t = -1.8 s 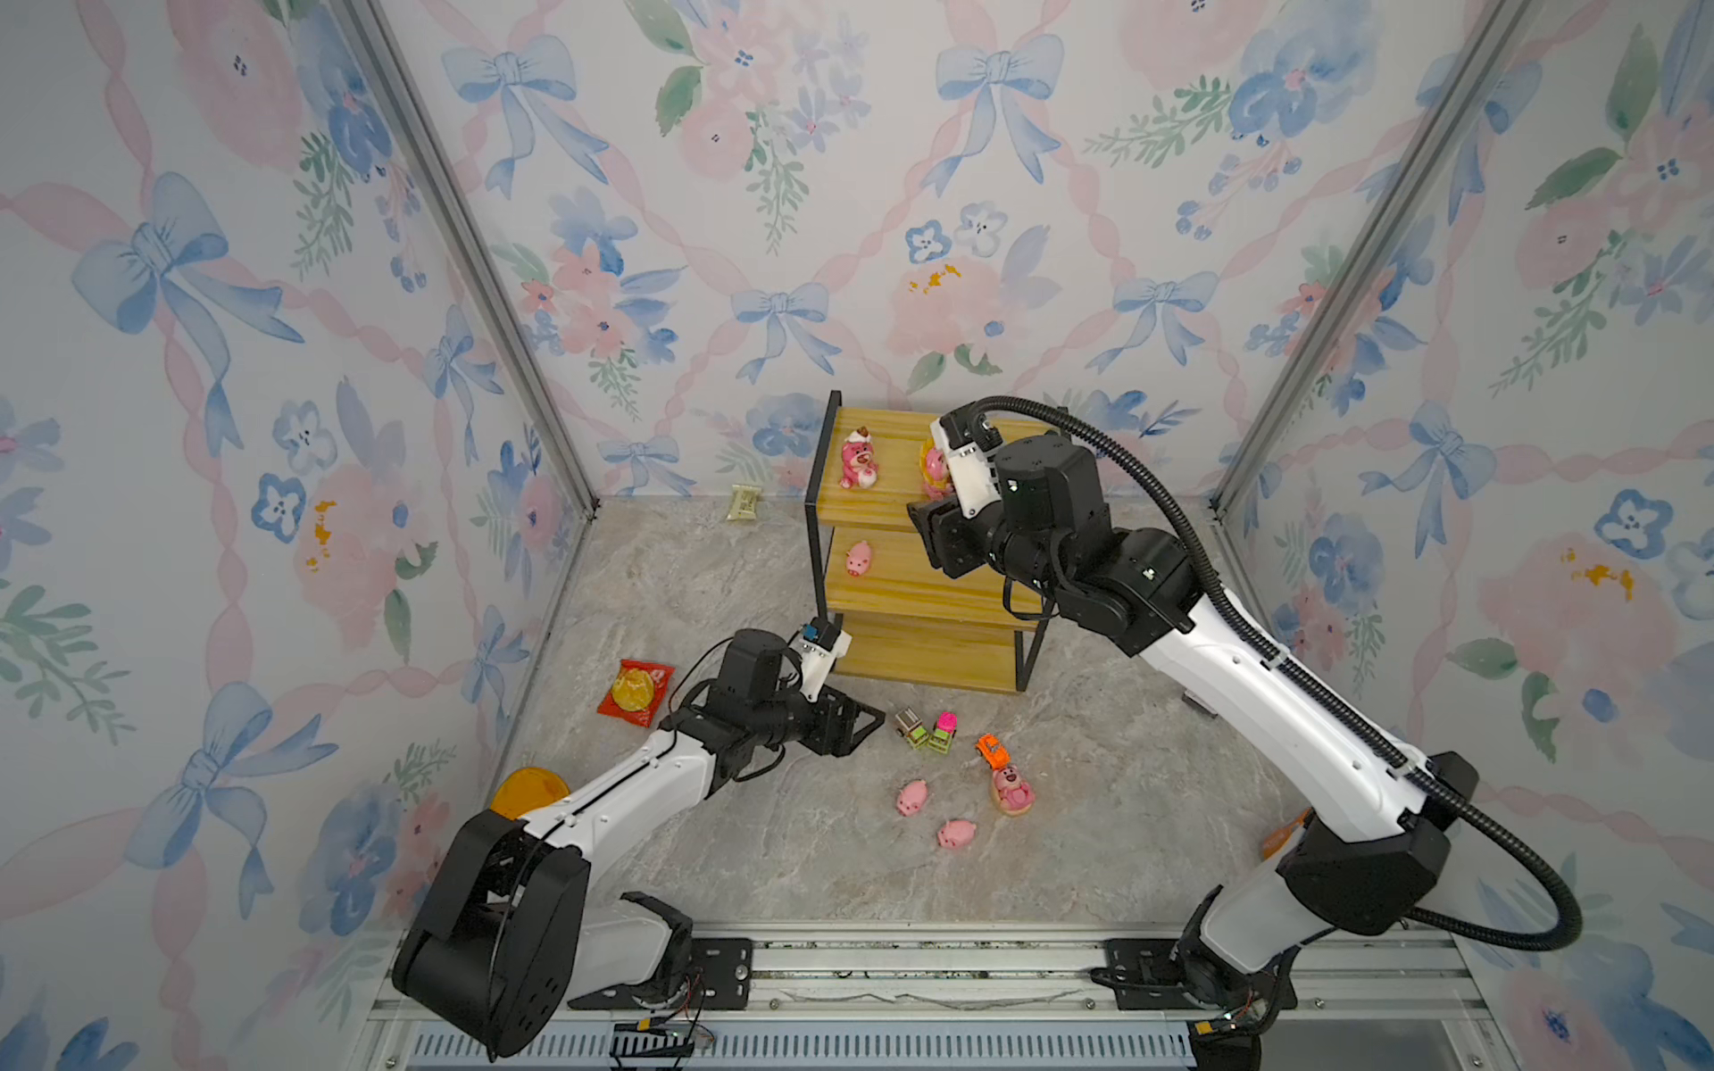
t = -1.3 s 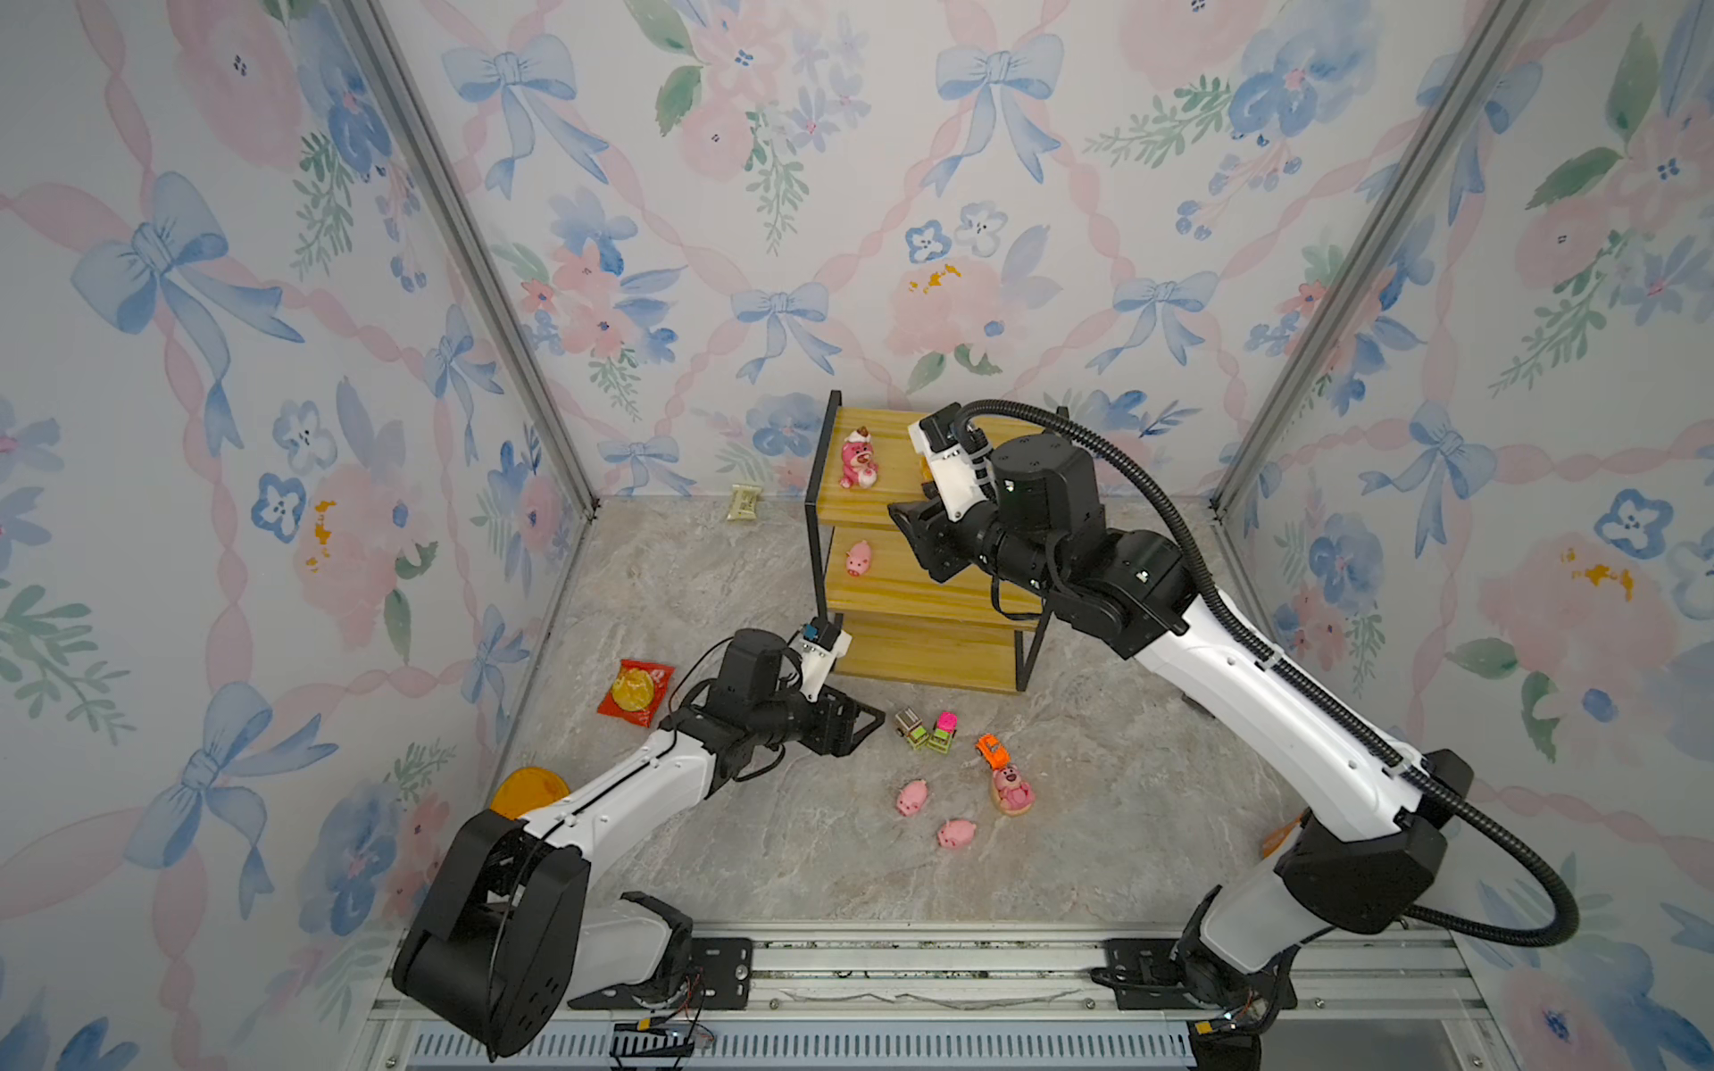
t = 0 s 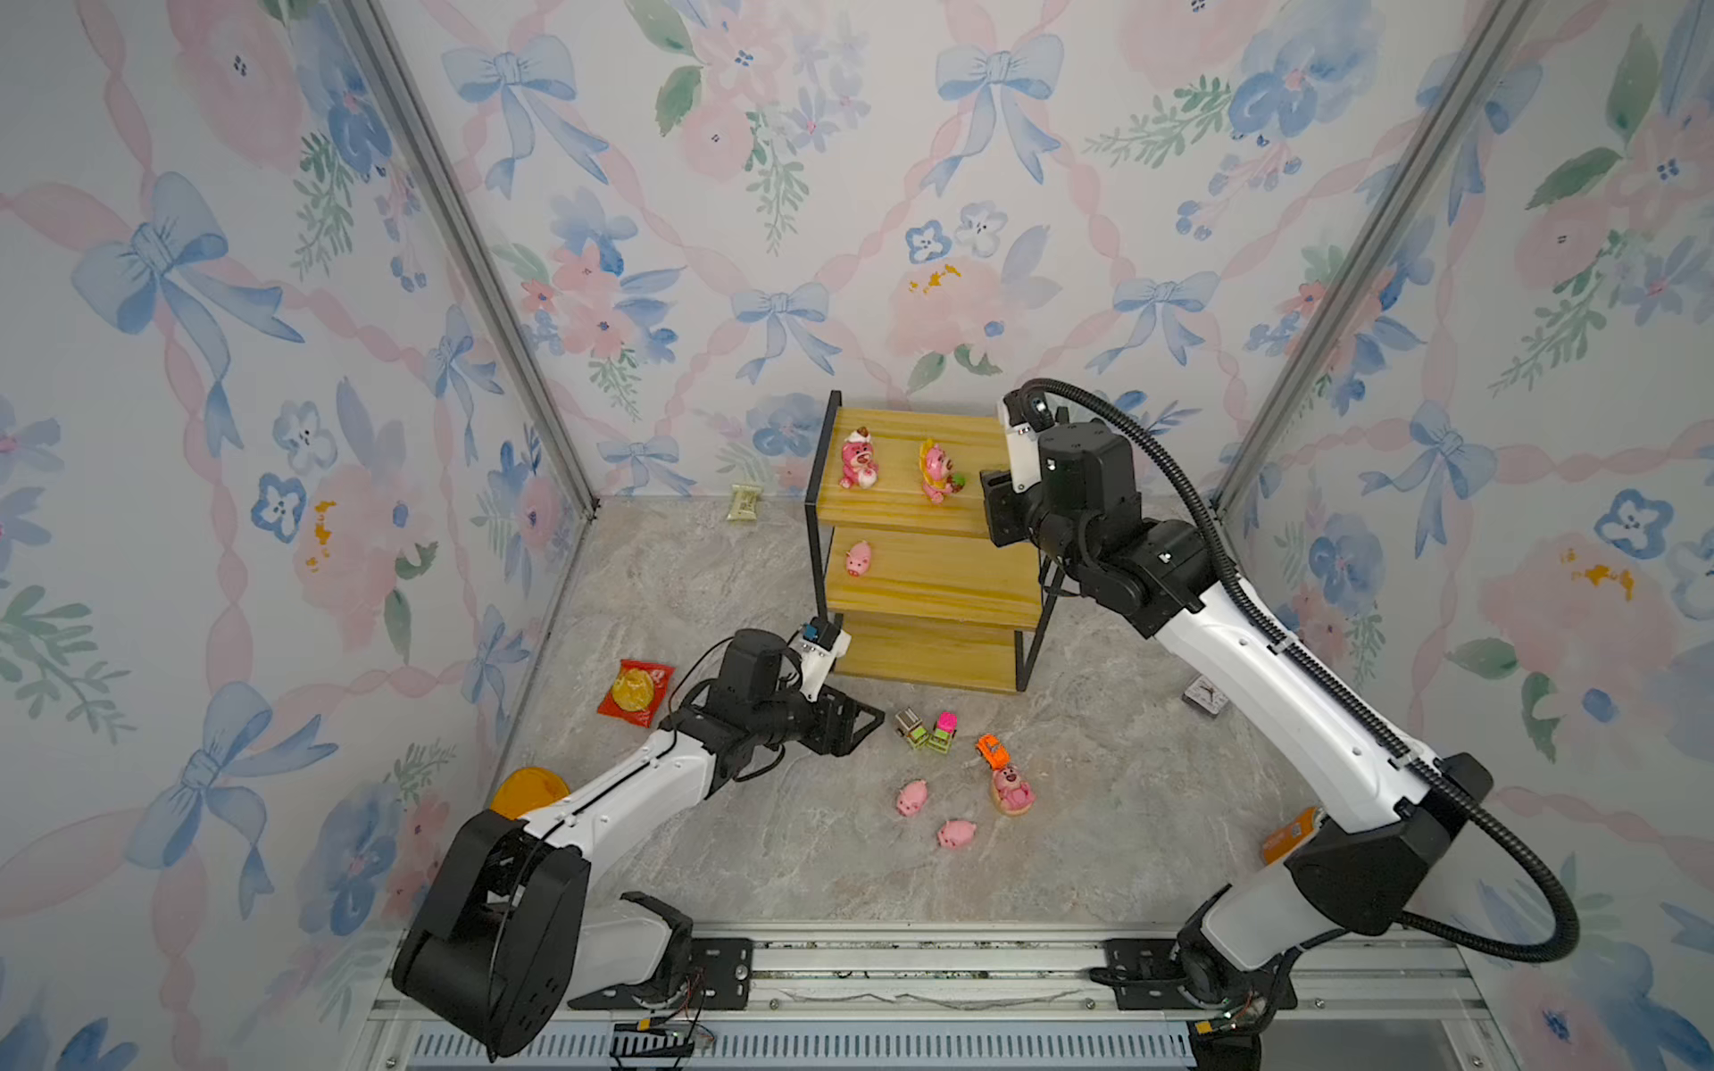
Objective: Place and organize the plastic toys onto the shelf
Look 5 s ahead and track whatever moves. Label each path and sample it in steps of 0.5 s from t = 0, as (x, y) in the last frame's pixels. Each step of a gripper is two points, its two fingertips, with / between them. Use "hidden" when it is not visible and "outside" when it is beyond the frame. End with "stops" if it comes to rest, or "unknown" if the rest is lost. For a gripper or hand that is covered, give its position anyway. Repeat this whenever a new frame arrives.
robot's right gripper: (985, 474)/(1022, 462) (972, 469)/(1008, 458) (968, 463)/(1004, 451) (962, 470)/(998, 458) (957, 473)/(992, 460) (956, 479)/(992, 465) (976, 492)/(1016, 478) (994, 641)/(1044, 624) (1016, 768)/(1075, 760) (1005, 798)/(1064, 791) (992, 797)/(1046, 789)

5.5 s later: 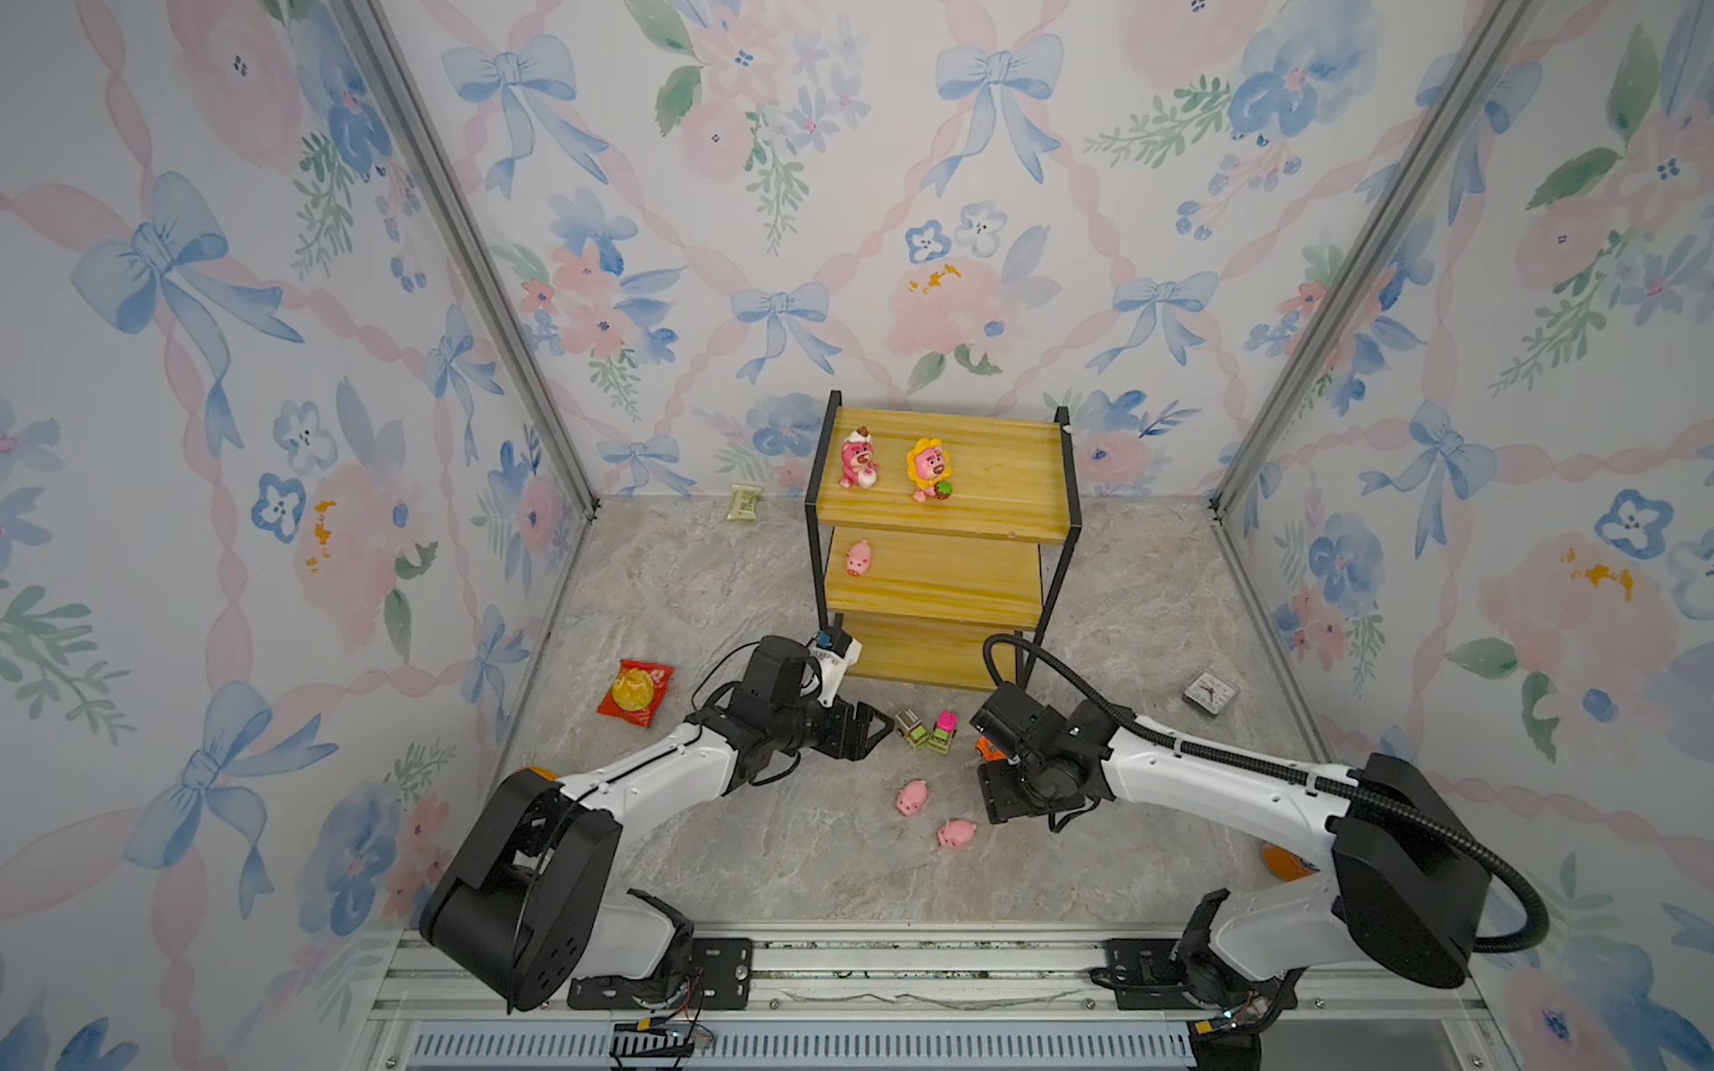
round pink cake toy: hidden hidden hidden hidden hidden hidden (1023, 535) (1021, 474) stops
robot's right gripper: (989, 802)/(1038, 792) (991, 801)/(1037, 790) (995, 802)/(1028, 793) (995, 804)/(1027, 794) (993, 774)/(1027, 762) (1003, 670)/(1040, 652) (1011, 533)/(1052, 515) (1011, 493)/(1051, 478) (995, 493)/(1033, 479) stops

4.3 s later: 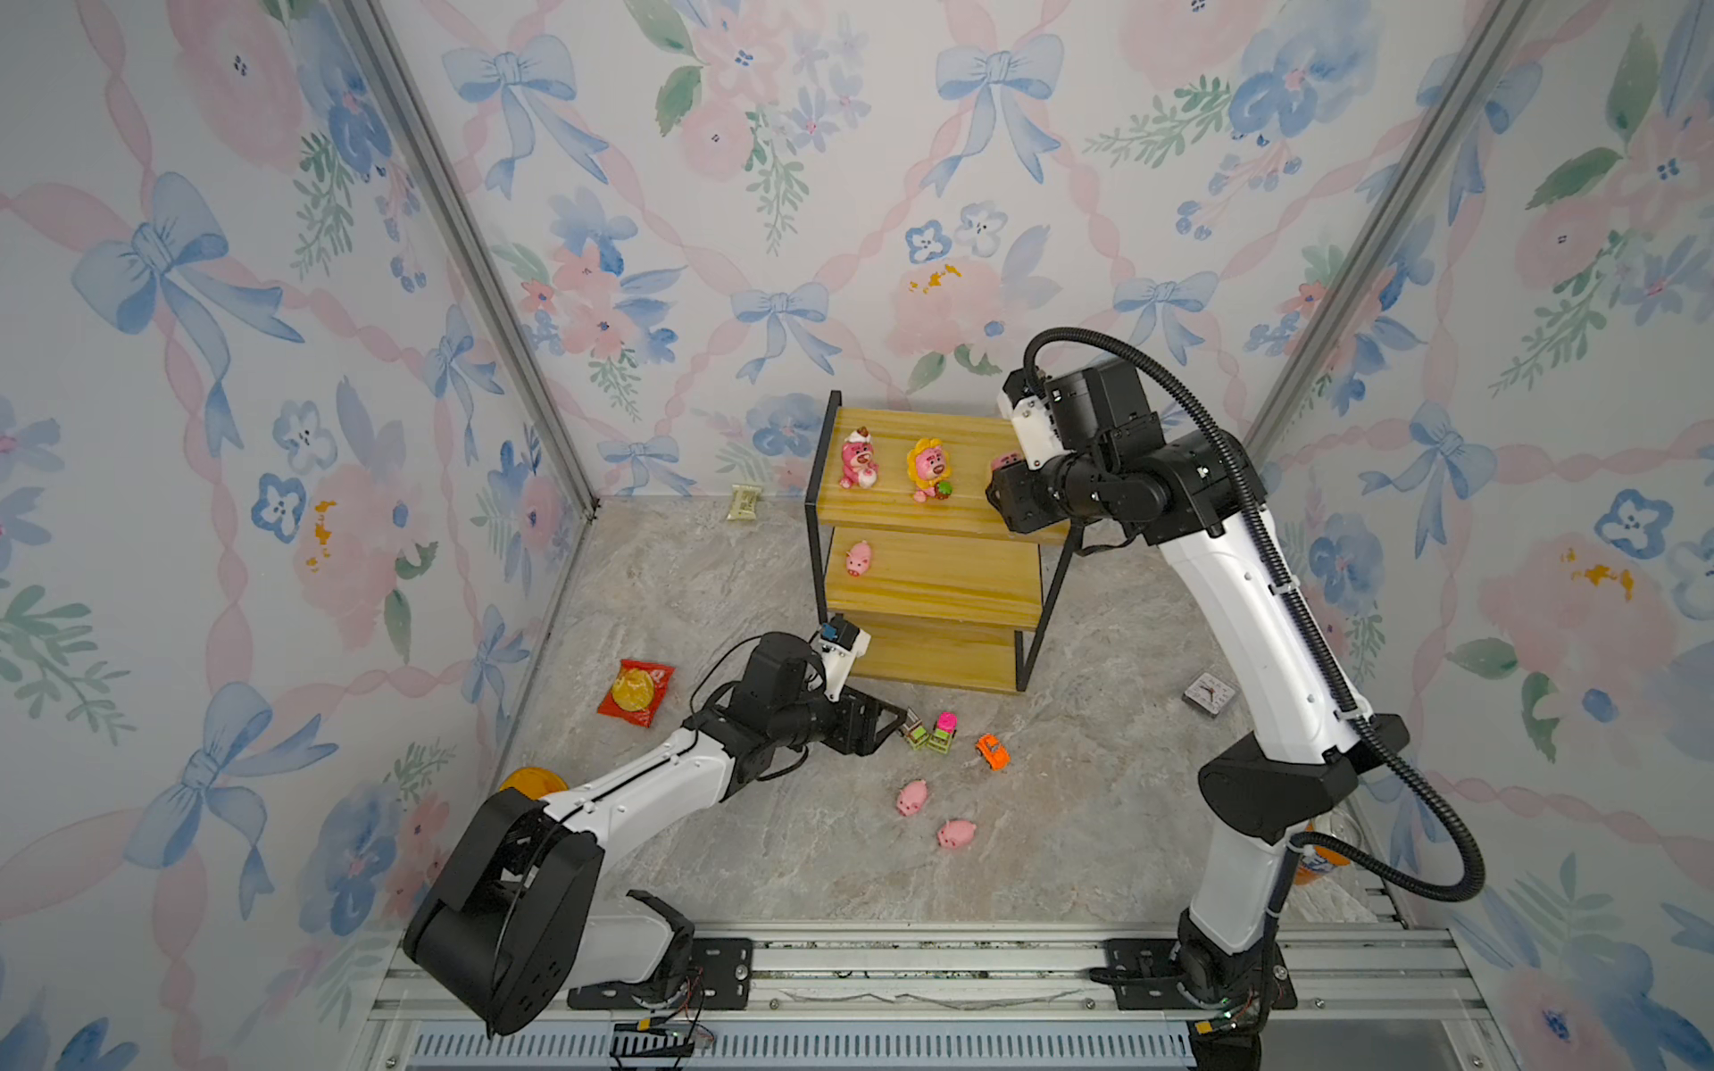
robot's left gripper: (867, 702)/(904, 717) (867, 702)/(904, 717) (867, 702)/(904, 717) (867, 702)/(904, 717) (867, 702)/(904, 717) (867, 702)/(904, 717) (868, 702)/(904, 718) (866, 725)/(902, 742) (873, 777)/(910, 800) (872, 804)/(910, 831) (899, 791)/(934, 816)
robot's right gripper: (994, 492)/(1032, 477) (995, 491)/(1033, 476) (995, 491)/(1032, 477) (991, 492)/(1032, 476) (984, 497)/(1031, 478) (1000, 491)/(1057, 469) (1036, 606)/(1095, 577) (1006, 760)/(1058, 747) (1002, 775)/(1053, 764) (1030, 749)/(1081, 747) (1040, 740)/(1090, 741)

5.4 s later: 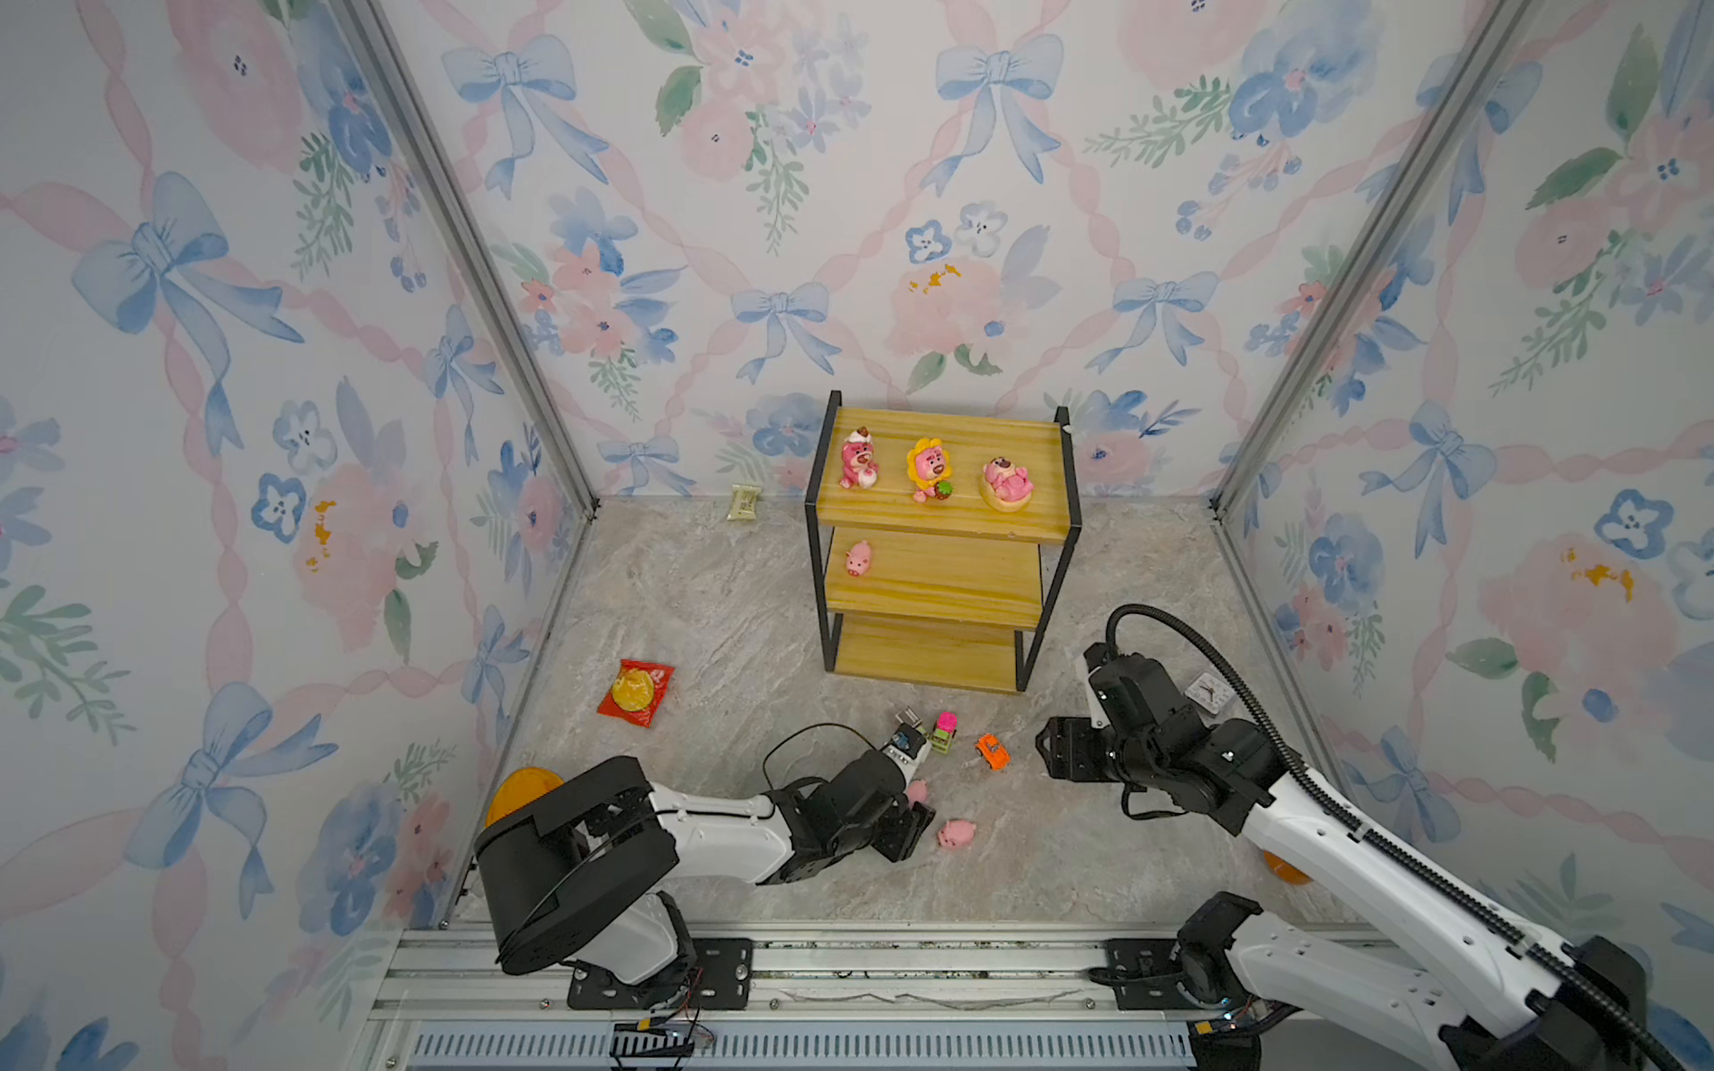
small pink pig toy: (916, 795) hidden (916, 795) (913, 790) hidden hidden (922, 759) (916, 766) (916, 766) (916, 766) hidden
robot's left gripper: (899, 793)/(932, 817) (905, 787)/(934, 808) (887, 791)/(919, 812) (891, 789)/(921, 809) (894, 792)/(916, 806) (900, 782)/(921, 796) (925, 667)/(949, 679) (892, 709)/(924, 728) (880, 749)/(915, 768) stops
robot's right gripper: (1038, 741)/(1087, 742) (1038, 741)/(1086, 742) (1037, 742)/(1084, 743) (1036, 742)/(1083, 742) (1036, 742)/(1083, 742) (1060, 734)/(1108, 736) (1090, 727)/(1139, 732) (1077, 748)/(1124, 752) (1024, 799)/(1067, 790) (1013, 805)/(1057, 793) (1011, 804)/(1055, 792)

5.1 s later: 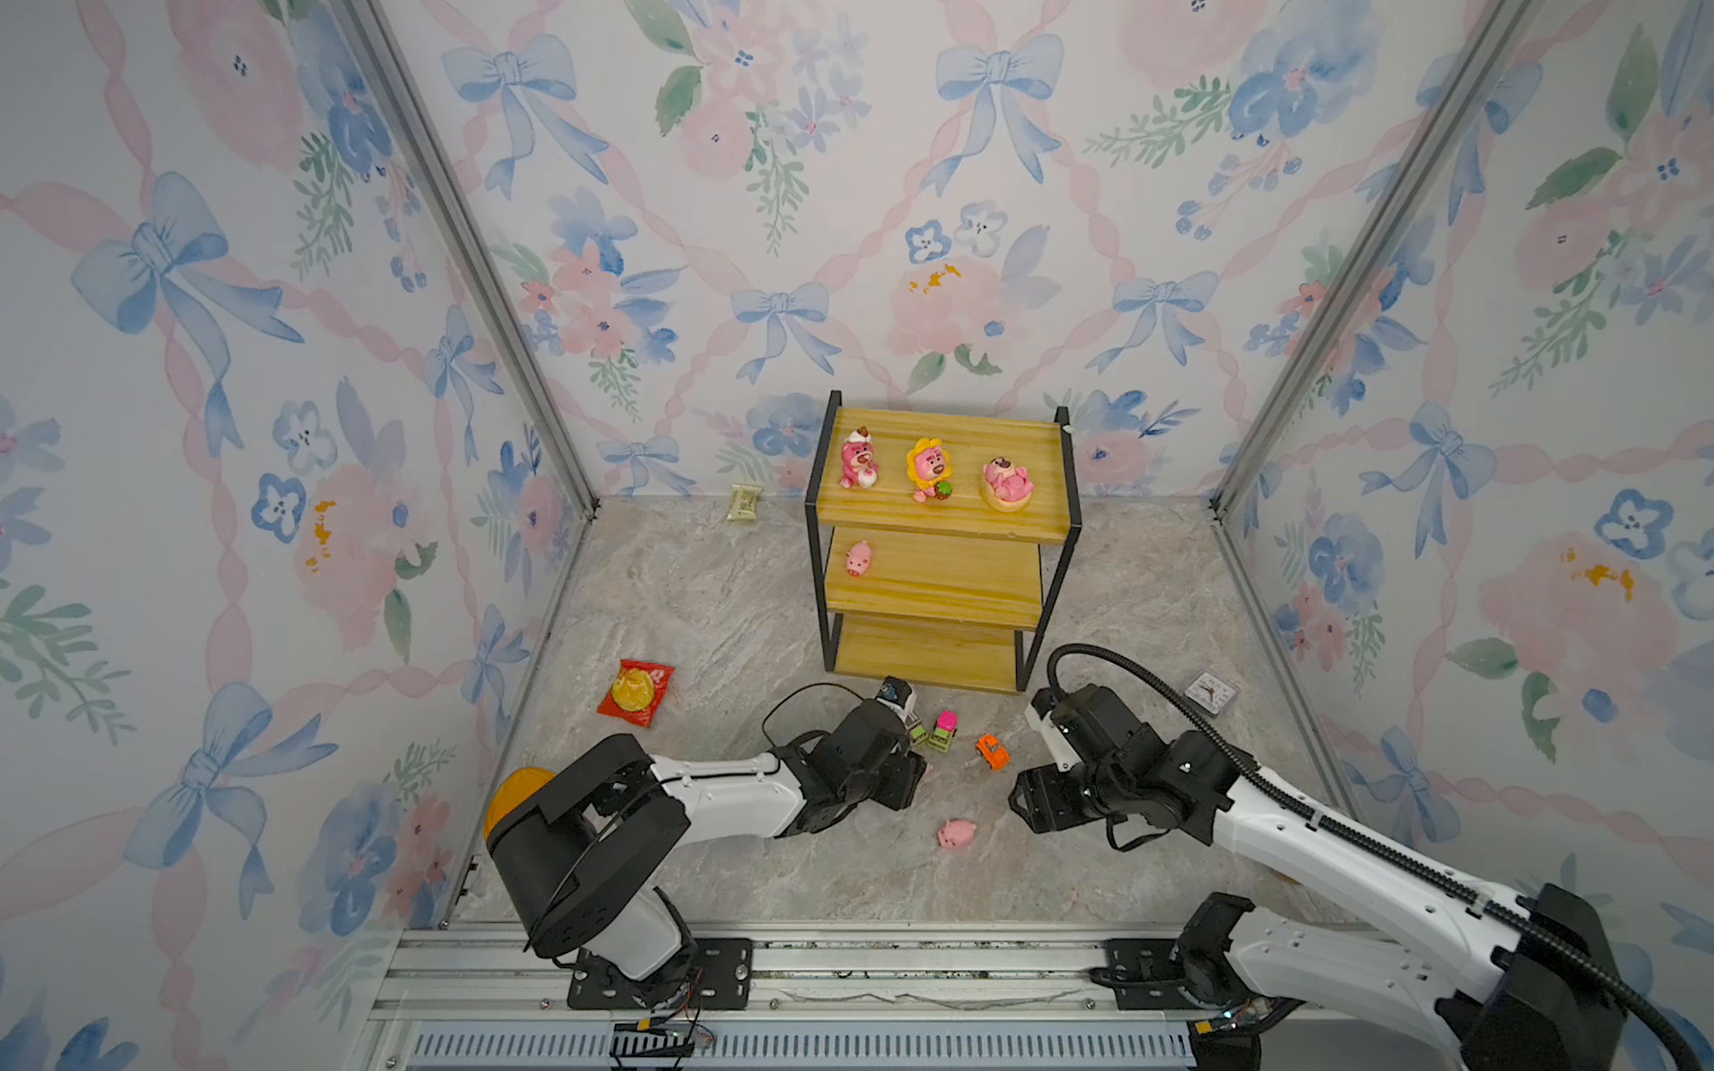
small pink pig toy: hidden hidden (910, 766) (910, 766) hidden hidden hidden hidden (912, 746) (917, 711) (933, 668)
robot's left gripper: (887, 752)/(923, 768) (877, 777)/(912, 792) (872, 781)/(909, 796) (870, 748)/(907, 761) (882, 755)/(918, 769) (891, 758)/(922, 770) (902, 759)/(923, 767) (905, 758)/(921, 764) (909, 746)/(926, 755) (896, 707)/(914, 718) (922, 654)/(942, 668)
robot's right gripper: (1010, 804)/(1054, 792) (1009, 804)/(1053, 792) (1007, 802)/(1050, 789) (1004, 797)/(1047, 784) (1004, 797)/(1047, 784) (1003, 797)/(1046, 783) (1003, 797)/(1046, 783) (1005, 792)/(1048, 779) (1014, 787)/(1058, 775) (1035, 777)/(1080, 767) (1063, 758)/(1110, 752)

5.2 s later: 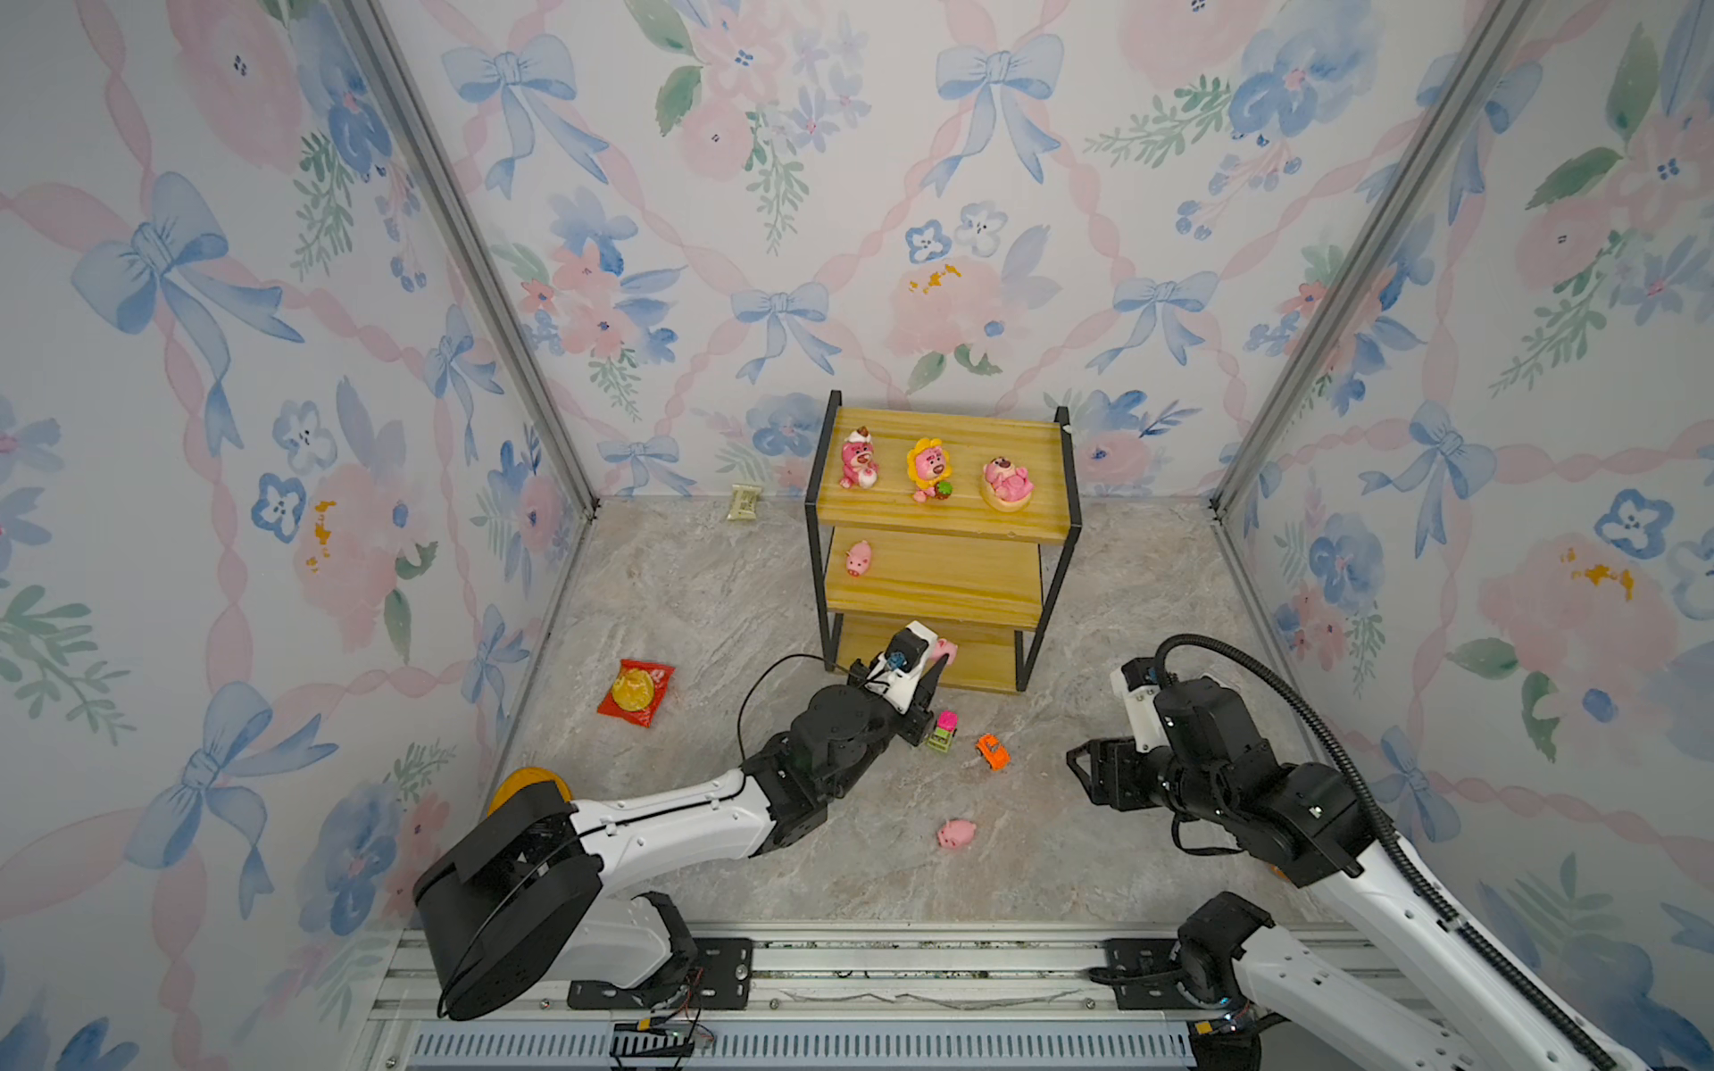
small pink pig toy: (940, 651) (945, 632) hidden (942, 589) (907, 660) (830, 844) (822, 868) stops
robot's left gripper: (926, 643)/(947, 658) (933, 615)/(954, 628) (934, 590)/(957, 601) (940, 583)/(962, 593) (924, 580)/(948, 589) (924, 584)/(952, 594) (863, 634)/(908, 646) (799, 682)/(850, 691) (770, 714)/(819, 717) (743, 727)/(791, 725) (734, 732)/(783, 729)
robot's right gripper: (1069, 758)/(1116, 753) (1074, 757)/(1121, 752) (1078, 755)/(1125, 752) (1083, 752)/(1130, 749) (1085, 751)/(1132, 749) (1083, 751)/(1130, 749) (1061, 762)/(1105, 755) (972, 841)/(1009, 807) (922, 860)/(943, 812) (882, 857)/(890, 807) (856, 864)/(859, 817)

